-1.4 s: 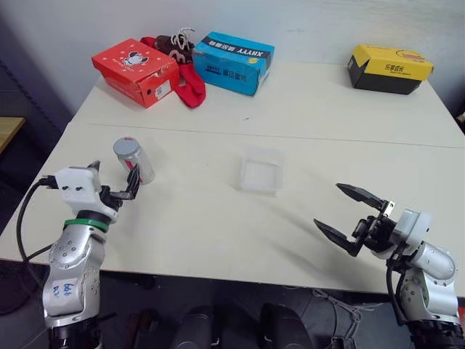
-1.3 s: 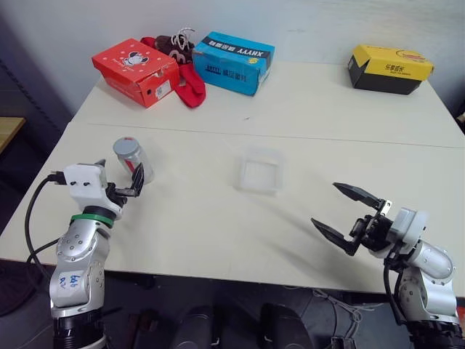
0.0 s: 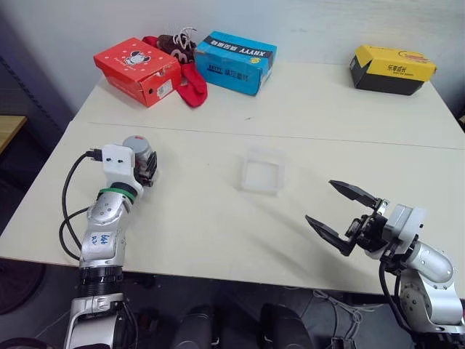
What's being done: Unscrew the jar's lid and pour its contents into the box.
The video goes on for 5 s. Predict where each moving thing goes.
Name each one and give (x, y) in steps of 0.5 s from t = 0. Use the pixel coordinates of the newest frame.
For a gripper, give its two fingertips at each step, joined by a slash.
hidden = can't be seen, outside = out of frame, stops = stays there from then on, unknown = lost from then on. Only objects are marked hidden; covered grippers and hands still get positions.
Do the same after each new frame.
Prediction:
silver jar with red stripe: (141, 159) (186, 154) (226, 173) (230, 176) (232, 177) (234, 182) (233, 182) (232, 178) (234, 180) (233, 184) (231, 184)
round grey lid: (136, 145) (179, 137) (223, 156) (228, 159) (230, 161) (233, 166) (230, 164) (231, 160) (235, 162) (233, 166) (231, 166)
left gripper: (129, 149)/(155, 151) (187, 140)/(206, 156) (234, 157)/(243, 183) (238, 160)/(247, 186) (240, 161)/(249, 187) (243, 164)/(252, 192) (243, 165)/(251, 197) (241, 162)/(250, 187) (245, 164)/(253, 189) (243, 168)/(251, 192) (242, 168)/(250, 192)
right gripper: (328, 182)/(305, 215) (287, 141)/(266, 176) (230, 125)/(213, 163) (223, 134)/(208, 170) (220, 140)/(209, 171) (220, 148)/(214, 179) (225, 145)/(228, 193) (231, 127)/(220, 169) (224, 135)/(212, 174) (225, 143)/(216, 179) (222, 140)/(213, 178)

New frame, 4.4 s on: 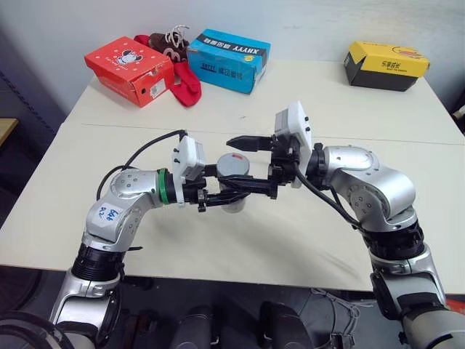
right gripper: (226, 143)/(217, 179) (222, 140)/(214, 178) (219, 137)/(211, 178) (217, 134)/(207, 172) (220, 139)/(211, 176) (225, 143)/(217, 178) (238, 148)/(231, 181) (247, 147)/(241, 180) (234, 144)/(227, 180) (219, 144)/(209, 180) (223, 144)/(214, 179)

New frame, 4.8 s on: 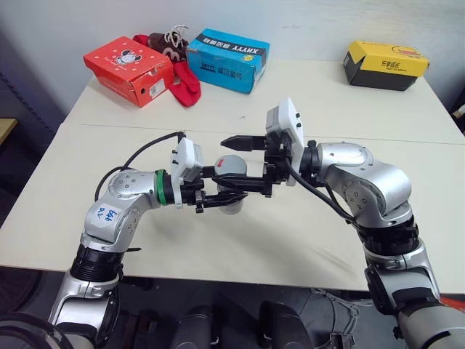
silver jar with red stripe: (230, 185) (230, 185) (231, 186) (230, 186) (223, 182) (212, 170) (215, 147) (239, 121) (265, 114) (277, 114) (233, 111)
round grey lid: (230, 168) (230, 168) (230, 169) (230, 168) (290, 150) (343, 171) (359, 192) (367, 197) (373, 199) (373, 198) (366, 194)
left gripper: (240, 170)/(248, 194) (240, 170)/(248, 194) (240, 170)/(249, 195) (240, 171)/(248, 195) (232, 166)/(240, 190) (222, 155)/(230, 177) (225, 134)/(232, 155) (247, 106)/(251, 128) (276, 106)/(281, 118) (290, 112)/(297, 117) (233, 100)/(249, 114)
right gripper: (220, 143)/(211, 178) (227, 145)/(220, 180) (227, 148)/(221, 184) (221, 151)/(215, 178) (285, 137)/(274, 153) (345, 158)/(328, 168) (367, 164)/(344, 185) (362, 168)/(338, 198) (358, 182)/(333, 210) (360, 184)/(333, 209) (351, 173)/(325, 201)

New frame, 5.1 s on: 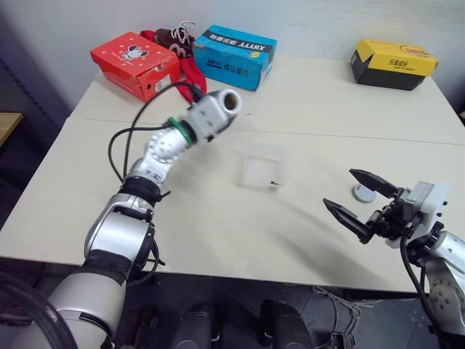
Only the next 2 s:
silver jar with red stripe: (222, 111) (131, 154) (98, 172) (98, 175) (99, 176)
left gripper: (218, 97)/(237, 113) (120, 141)/(146, 147) (87, 163)/(116, 165) (84, 182)/(115, 185) (76, 197)/(108, 201)
right gripper: (349, 170)/(323, 199) (334, 175)/(313, 210) (324, 182)/(307, 222) (331, 194)/(314, 232) (345, 205)/(325, 239)

